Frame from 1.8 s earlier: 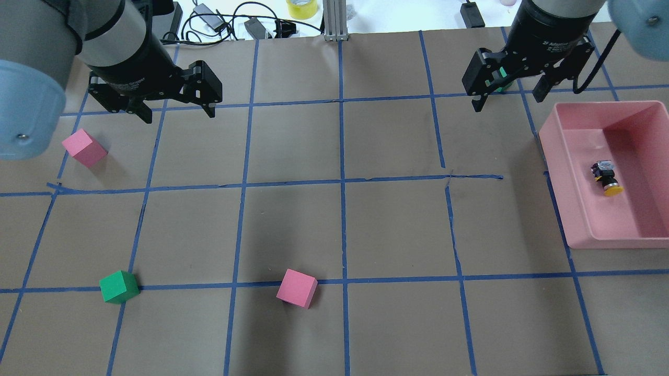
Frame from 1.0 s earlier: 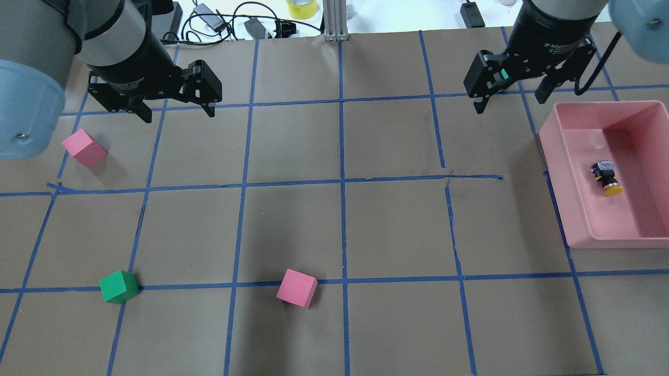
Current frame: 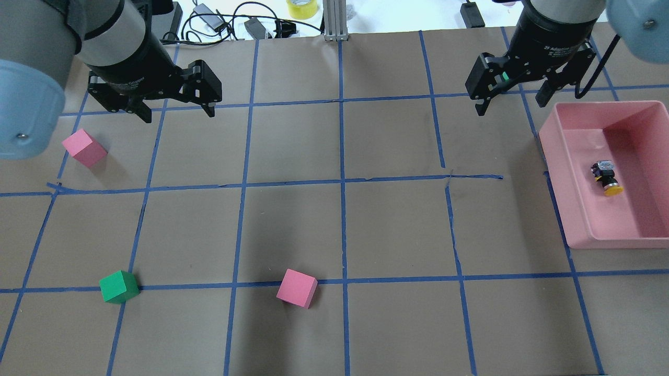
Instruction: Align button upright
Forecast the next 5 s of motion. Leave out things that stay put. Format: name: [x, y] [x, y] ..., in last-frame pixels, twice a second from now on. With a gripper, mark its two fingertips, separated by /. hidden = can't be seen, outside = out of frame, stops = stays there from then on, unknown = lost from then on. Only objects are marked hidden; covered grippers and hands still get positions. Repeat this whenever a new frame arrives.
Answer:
yellow-capped black push button: [606, 178] [606, 178] [606, 178] [606, 178] [606, 178] [606, 178] [606, 178] [606, 178] [607, 177] [617, 164] [627, 151]
robot's right gripper: [482, 111]/[538, 103] [486, 110]/[542, 102] [519, 106]/[576, 103] [598, 114]/[653, 112] [610, 145]/[661, 144] [592, 162]/[640, 162] [594, 173]/[639, 172] [595, 186]/[638, 185] [595, 190]/[634, 190] [607, 188]/[625, 188] [624, 164]/[644, 164]

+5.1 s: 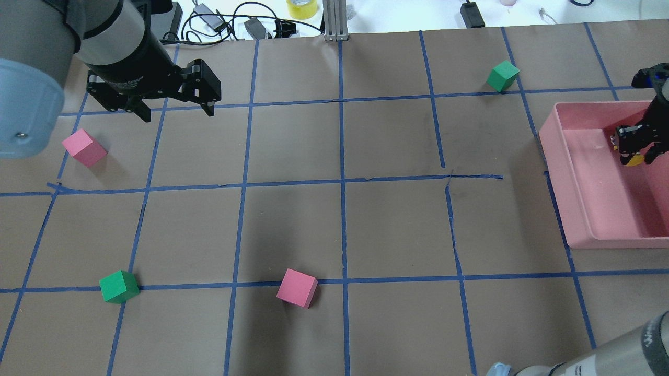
yellow-capped black push button: [628, 148] [592, 112] [526, 90] [418, 101] [361, 122] [339, 134] [334, 140] [331, 144] stops
robot's left gripper: [151, 116]/[209, 110] [151, 117]/[209, 111] [150, 116]/[208, 111] [151, 117]/[209, 111] [150, 117]/[208, 111] [151, 117]/[209, 111] [152, 117]/[210, 111] [152, 117]/[210, 111] [152, 116]/[210, 110] [149, 106]/[204, 99] [178, 115]/[226, 107]
robot's right gripper: [626, 159]/[646, 159] [616, 122]/[638, 119] [516, 99]/[536, 93] [413, 113]/[429, 107] [357, 135]/[373, 132] [332, 147]/[347, 145] [331, 151]/[346, 149] [324, 154]/[346, 152] [316, 148]/[352, 141] [349, 142]/[388, 130] [410, 135]/[453, 121]

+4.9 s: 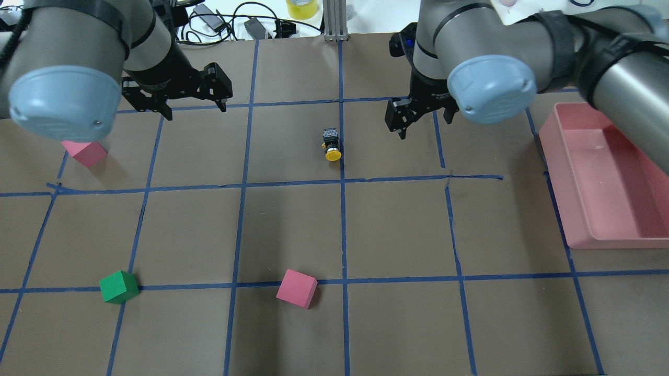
robot's left gripper: [173, 115]/[222, 106] [219, 123]/[262, 113] [252, 134]/[291, 125] [287, 148]/[323, 140] [310, 164]/[342, 162] [316, 163]/[348, 163] [319, 156]/[351, 156] [319, 156]/[350, 155] [320, 154]/[347, 152] [320, 152]/[343, 150] [324, 144]/[339, 143]
robot's right gripper: [405, 135]/[448, 121] [428, 138]/[476, 122] [428, 116]/[478, 102] [435, 103]/[487, 91] [442, 102]/[496, 89] [459, 108]/[514, 98] [461, 110]/[518, 105] stops

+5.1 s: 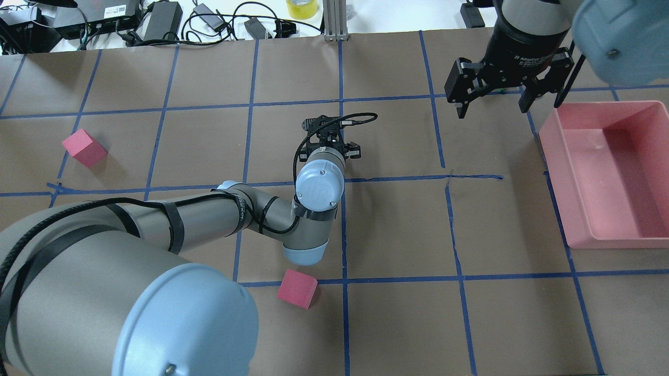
yellow-capped black push button: hidden hidden hidden [347, 156] [347, 161] [344, 169] stops
robot's left gripper: [323, 141]/[338, 140] [317, 138]/[333, 135] [330, 159]/[344, 149] [352, 165]/[359, 150] [348, 167]/[353, 153] [346, 173]/[351, 158] [335, 174]/[348, 141] [294, 150]/[320, 119] [224, 134]/[270, 122] [169, 128]/[225, 127] [153, 120]/[210, 123]

